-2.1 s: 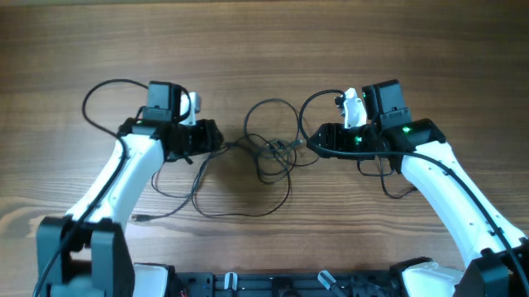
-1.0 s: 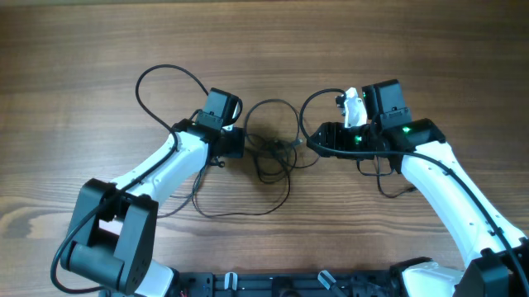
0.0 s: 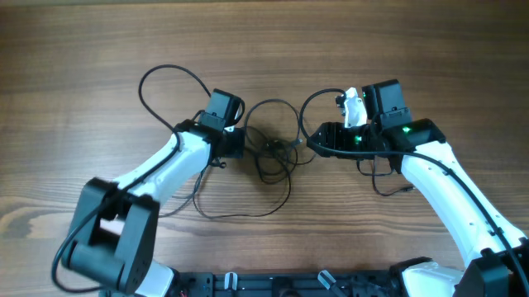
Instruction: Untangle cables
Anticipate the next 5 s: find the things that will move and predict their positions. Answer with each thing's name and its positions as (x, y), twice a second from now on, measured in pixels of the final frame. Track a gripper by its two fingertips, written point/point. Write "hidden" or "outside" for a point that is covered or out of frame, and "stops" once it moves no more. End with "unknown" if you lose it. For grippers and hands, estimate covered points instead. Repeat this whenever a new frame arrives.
thin black cable: (319, 162) (319, 162) (319, 162) (316, 158) (310, 141) (300, 120) (290, 120) stops
long thin black cable: (236, 178) (236, 178) (236, 178) (240, 173) (257, 139) (259, 95) (258, 97) (260, 97) (256, 97) (255, 103) (257, 112)
thick dark USB cable: (231, 157) (231, 157) (232, 157) (235, 151) (250, 128) (264, 107) (265, 111) (266, 111) (263, 111) (262, 113) (261, 117)
robot's left gripper: (228, 142)/(232, 142) (218, 143)/(236, 146) (219, 151)/(236, 153) (227, 152)/(227, 152) (243, 71)/(243, 71) (252, 52)/(252, 52) (259, 54)/(259, 54) (259, 51)/(259, 51) (258, 49)/(258, 49) (240, 74)/(240, 74) (285, 96)/(285, 96)
robot's right gripper: (308, 143)/(327, 145) (308, 143)/(327, 145) (309, 143)/(328, 145) (309, 143)/(329, 145) (309, 142)/(329, 145) (288, 130)/(302, 129) (265, 150)/(276, 146) (258, 151)/(271, 144) (296, 131)/(309, 136) (256, 128)/(275, 122) (253, 129)/(269, 119)

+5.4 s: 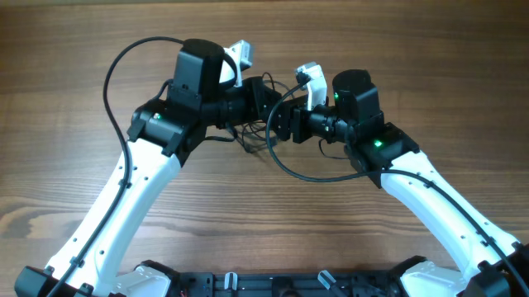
thin black cable: (289, 122) (300, 120) (310, 117) (314, 124) (314, 125) (314, 125) (376, 78) (405, 116) (430, 129) (417, 129) (414, 129)
long thin black cable: (258, 120) (260, 120) (262, 120) (264, 122) (264, 124) (264, 125) (266, 139) (271, 155) (277, 155) stops
thick dark USB cable: (260, 120) (260, 118) (259, 116) (260, 119) (260, 121) (260, 122) (250, 122) (255, 123) (264, 125) stops
robot's left gripper: (281, 98)/(281, 98) (268, 95)/(273, 93) (235, 128)/(248, 124) (258, 127)/(275, 121) (263, 116)/(274, 109) (270, 130)/(270, 130) (207, 145)/(207, 145) stops
robot's right gripper: (261, 114)/(279, 107) (260, 105)/(261, 104) (311, 100)/(311, 100) (317, 120)/(317, 120) (322, 122)/(322, 122) (322, 122)/(322, 122) (445, 46)/(445, 47) outside outside outside (391, 100)/(425, 117)

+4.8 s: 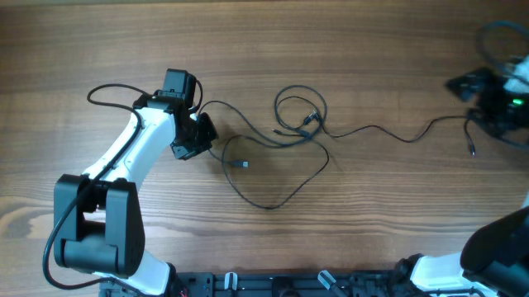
thin black cable: (409, 129) (422, 129) (431, 130) (434, 131) (464, 115) (490, 132) (495, 137) stops
long thin black cable: (277, 155) (277, 155) (277, 155) (277, 155) (278, 156) (278, 156) (279, 156) (280, 156) (299, 159) (335, 153) (346, 138)
thick dark USB cable: (264, 125) (264, 125) (264, 125) (264, 125) (268, 127) (269, 128) (272, 127) (276, 126) (263, 122) (229, 119) (218, 122)
robot's left gripper: (209, 147)/(209, 147) (209, 148)/(209, 148) (209, 148)/(209, 148) (209, 148)/(209, 148) (209, 150)/(209, 150) (209, 151)/(209, 150) (250, 133)/(250, 133) (240, 141)/(240, 141) (212, 133)/(212, 133) (134, 144)/(134, 144) (181, 137)/(191, 126)
robot's right gripper: (442, 85)/(465, 110) (365, 101)/(396, 127) (361, 113)/(378, 143) (358, 138)/(358, 139) (413, 80)/(413, 80) (516, 112)/outside (403, 101)/(431, 123) (308, 164)/(341, 175) (328, 166)/(329, 166) (484, 130)/(484, 130) (438, 100)/(439, 100)

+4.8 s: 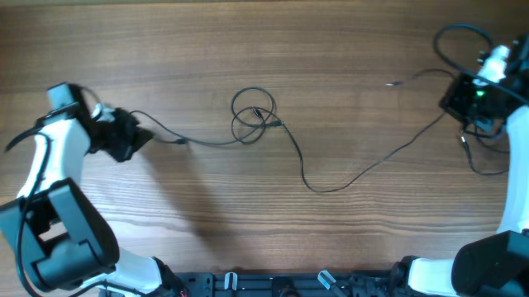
long thin black cable: (347, 139) (348, 139) (352, 141) (355, 142) (355, 139) (360, 118) (394, 81) (463, 124) (476, 139) (480, 144) (480, 144)
thick dark USB cable: (213, 122) (224, 122) (235, 123) (244, 123) (244, 123) (247, 124) (259, 129) (259, 128) (260, 128) (260, 128) (246, 129)
robot's left gripper: (154, 135)/(154, 135) (206, 142)/(224, 132) (221, 144)/(242, 139) (220, 144)/(241, 139) (220, 146)/(241, 141) (220, 146)/(241, 142) (220, 146)/(241, 142) (220, 147)/(240, 142) (220, 147)/(240, 142) (214, 146)/(231, 142) (155, 160)/(187, 138)
robot's right gripper: (439, 102)/(440, 103) (488, 93)/(491, 96) (370, 121)/(400, 121) (323, 166)/(354, 190) (333, 174)/(334, 174) (383, 100)/(383, 100) (461, 51)/(461, 51) outside (448, 103)/(466, 140) (346, 110)/(379, 125) (265, 133)/(301, 137)

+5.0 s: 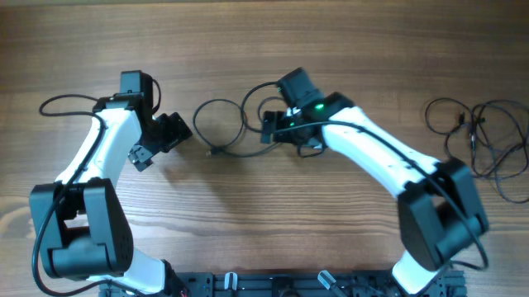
thick dark USB cable: (246, 129) (246, 129) (246, 129) (246, 129) (246, 129) (246, 129) (261, 132) (347, 127) (466, 88) (463, 95) (463, 112)
robot's left gripper: (155, 160)/(187, 138) (153, 163)/(185, 140) (153, 163)/(185, 141) (155, 164)/(186, 141) (155, 162)/(186, 140) (155, 163)/(186, 140) (155, 163)/(186, 140) (155, 163)/(186, 140) (155, 163)/(187, 140) (155, 164)/(187, 141) (166, 151)/(196, 128)
robot's right gripper: (265, 133)/(301, 137) (273, 143)/(282, 146) (270, 146)/(276, 150) (306, 157)/(306, 157) (259, 135)/(282, 140) (265, 135)/(284, 144) (284, 151)/(284, 151) (399, 115)/(399, 115) outside (506, 85)/(506, 85) (478, 69)/(510, 104)

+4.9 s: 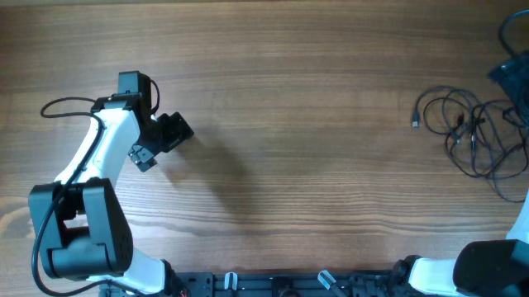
robot's left gripper: (158, 160)/(189, 137) (219, 131)/(252, 123) (183, 144)/(220, 134) (181, 153)/(218, 144) (181, 152)/(218, 142) (173, 165)/(213, 155) (160, 162)/(201, 151) (150, 164)/(193, 155) stops
robot's right gripper: (500, 75)/outside (372, 87)/(408, 96) (366, 114)/(405, 124) (366, 114)/(405, 124) (366, 116)/(405, 127) (374, 123)/(415, 132) (387, 153)/(433, 158) (389, 154)/(435, 159) (388, 153)/(433, 159) (385, 148)/(435, 142) (381, 149)/(430, 141)

